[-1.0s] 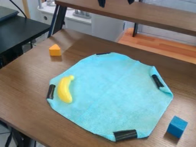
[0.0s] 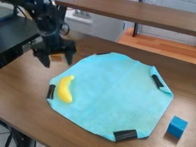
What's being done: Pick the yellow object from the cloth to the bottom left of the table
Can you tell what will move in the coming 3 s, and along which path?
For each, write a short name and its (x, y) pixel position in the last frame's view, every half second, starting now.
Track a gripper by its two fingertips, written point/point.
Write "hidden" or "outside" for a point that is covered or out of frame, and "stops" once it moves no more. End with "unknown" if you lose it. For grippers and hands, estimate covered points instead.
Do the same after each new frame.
yellow toy banana: (65, 89) (65, 89) (65, 89) (65, 87) (61, 77) (48, 62) (38, 65)
black robot gripper: (48, 68)/(70, 65) (48, 81)/(71, 79) (50, 90)/(72, 87) (53, 91)/(71, 88) (52, 82)/(66, 79) (40, 66)/(54, 65) (31, 68)/(44, 68)

